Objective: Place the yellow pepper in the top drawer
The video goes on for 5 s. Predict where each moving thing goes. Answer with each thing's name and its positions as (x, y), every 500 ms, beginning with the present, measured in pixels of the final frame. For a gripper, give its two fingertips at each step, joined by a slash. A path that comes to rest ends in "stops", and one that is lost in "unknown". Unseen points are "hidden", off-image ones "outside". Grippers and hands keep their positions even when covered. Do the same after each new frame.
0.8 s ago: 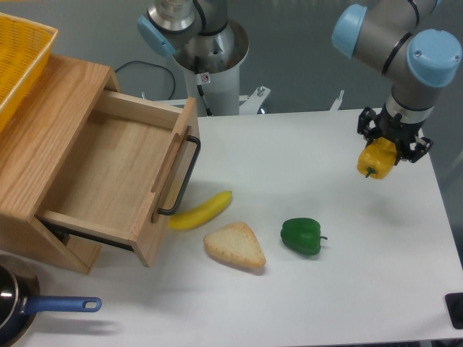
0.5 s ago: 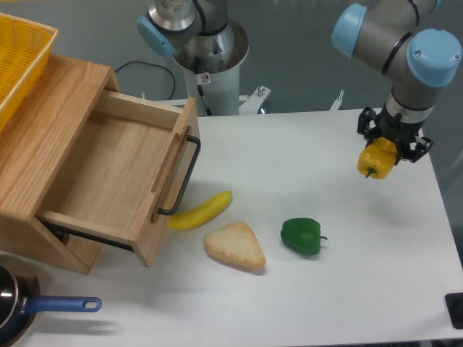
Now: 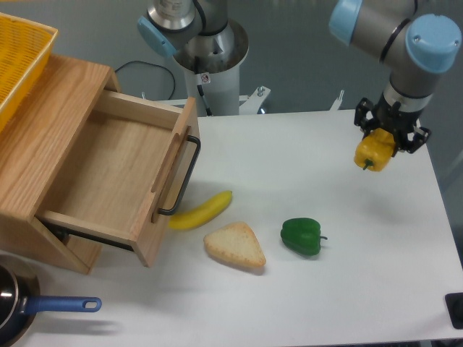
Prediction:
yellow bell pepper: (374, 150) (352, 138) (303, 129) (255, 121) (206, 112) (154, 114) (125, 123) (122, 134) (125, 140) (123, 144) (116, 145)
gripper: (381, 148)/(375, 145) (357, 136)/(350, 133) (303, 128)/(295, 125) (259, 111)/(252, 108) (212, 111)/(204, 108) (151, 112)/(144, 109) (129, 120)/(122, 117) (131, 133)/(124, 130) (136, 139)/(129, 136) (136, 141)/(129, 138) (126, 141)/(119, 138)

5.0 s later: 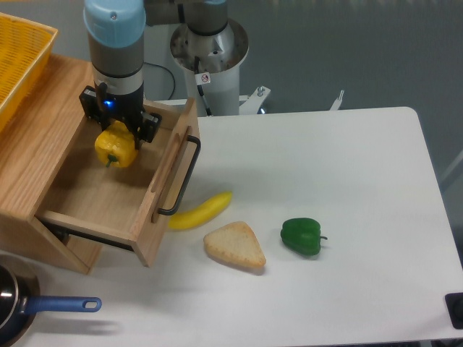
yellow bell pepper: (116, 145) (116, 147) (117, 147) (118, 148) (118, 149) (121, 151) stops
gripper: (126, 141)/(119, 138) (126, 144)/(118, 141) (127, 145)/(119, 142) (130, 145)/(119, 141) (136, 147)/(113, 138) (140, 148)/(110, 136) (143, 149)/(108, 134) (141, 142)/(105, 128) (144, 134)/(107, 120) (182, 127)/(138, 114) (260, 125)/(211, 120)

